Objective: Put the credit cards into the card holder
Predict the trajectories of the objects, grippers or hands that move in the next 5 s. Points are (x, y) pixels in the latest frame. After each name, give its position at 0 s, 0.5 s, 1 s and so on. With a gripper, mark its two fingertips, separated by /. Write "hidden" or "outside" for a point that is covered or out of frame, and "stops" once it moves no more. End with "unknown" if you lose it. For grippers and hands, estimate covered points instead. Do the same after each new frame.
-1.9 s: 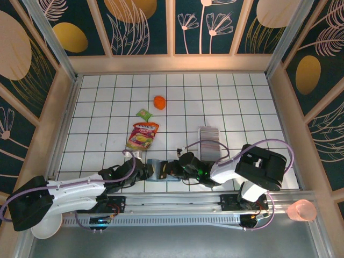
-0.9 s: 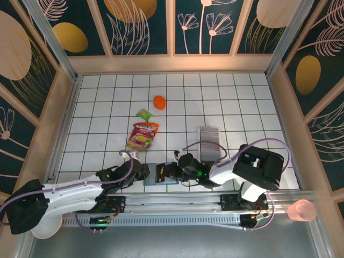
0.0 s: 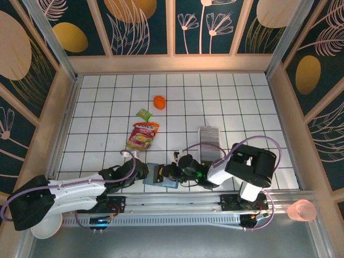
robot's right gripper: (161, 172)/(161, 172) (159, 170)/(160, 171) (159, 166)/(165, 168) (161, 168)/(166, 168) (159, 169)/(163, 169) (157, 170)/(161, 170) (157, 167)/(162, 168) (166, 167)/(172, 167) (169, 173)/(175, 173) (167, 175)/(175, 174) (160, 173)/(168, 174)

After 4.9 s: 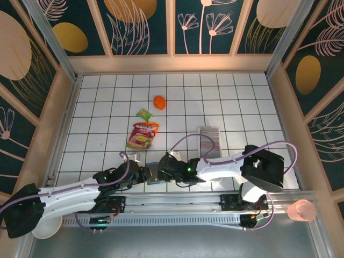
robot's left gripper: (147, 173)/(150, 172) (146, 172)/(149, 171) (146, 172)/(147, 171) (145, 172)/(147, 171) (144, 171)/(146, 170) (135, 166)/(141, 165) (139, 169)/(148, 168) (141, 170)/(149, 170) (143, 170)/(149, 169) (149, 172)/(154, 172) (148, 176)/(154, 175)
robot's right gripper: (161, 173)/(168, 174) (155, 173)/(163, 173) (149, 172)/(156, 172) (143, 168)/(151, 167) (151, 155)/(160, 153) (177, 155)/(187, 141) (206, 159)/(207, 142) (212, 169)/(211, 151) (212, 167)/(211, 150) (210, 165)/(208, 150) (210, 164)/(208, 153)

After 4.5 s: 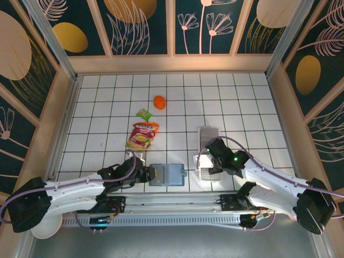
black credit card: hidden hidden hidden hidden hidden hidden hidden hidden (181, 140) (173, 167) (171, 172)
robot's right gripper: (210, 165)/(208, 150) (210, 164)/(208, 153) (211, 163)/(209, 156) (212, 162)/(211, 155) (212, 161)/(211, 155) (211, 160)/(210, 156) (210, 158)/(210, 156) (204, 156)/(204, 156) (183, 141)/(183, 141) (174, 166)/(174, 166) (172, 172)/(172, 172)

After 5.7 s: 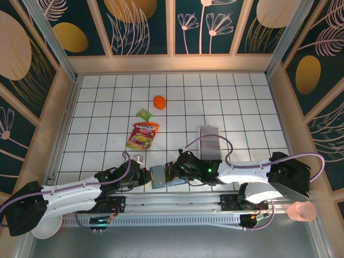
robot's right gripper: (171, 171)/(171, 171) (172, 171)/(172, 171) (171, 172)/(171, 172) (170, 173)/(170, 173) (169, 173)/(169, 173) (170, 174)/(170, 174) (169, 175)/(169, 175) (168, 175)/(168, 175) (167, 175)/(167, 175) (165, 176)/(166, 176) (164, 175)/(168, 176)

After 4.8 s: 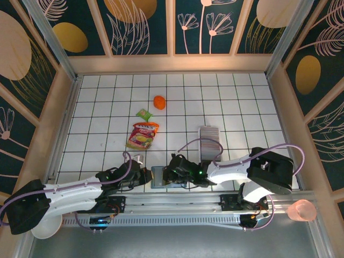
black credit card: (167, 176) (167, 176) (167, 176) (163, 176) (162, 176) (161, 176) (160, 176) (157, 176) (155, 176) stops
robot's left gripper: (152, 175)/(152, 175) (152, 175)/(152, 175) (152, 175)/(152, 175) (152, 175)/(152, 175) (152, 175)/(152, 175) (152, 175)/(152, 175) (151, 175)/(151, 175) (148, 174)/(150, 173) (144, 171)/(151, 170) (147, 171)/(152, 170) (148, 174)/(153, 173)
robot's right gripper: (164, 176)/(166, 176) (164, 173)/(171, 174) (164, 175)/(171, 175) (162, 176)/(170, 175) (163, 176)/(170, 175) (162, 176)/(168, 175) (160, 176)/(166, 175) (160, 173)/(166, 172) (170, 171)/(177, 170) (171, 176)/(178, 176) (170, 177)/(177, 177)

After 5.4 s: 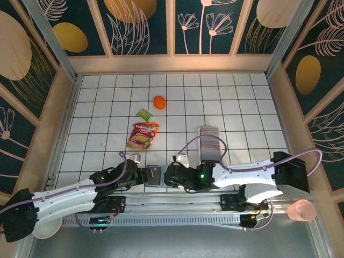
robot's left gripper: (146, 174)/(151, 173) (147, 176)/(152, 175) (148, 176)/(153, 176) (148, 177)/(153, 176) (148, 177)/(153, 176) (148, 176)/(152, 176) (147, 176)/(150, 175) (147, 175)/(149, 175) (142, 171)/(145, 170) (140, 168)/(146, 166) (140, 167)/(147, 166)
robot's right gripper: (168, 177)/(175, 177) (165, 180)/(172, 180) (171, 179)/(179, 179) (170, 180)/(179, 180) (163, 178)/(172, 179) (157, 177)/(166, 178) (150, 176)/(159, 176) (142, 171)/(150, 170) (156, 151)/(165, 145) (202, 150)/(206, 133) (213, 165)/(213, 146)

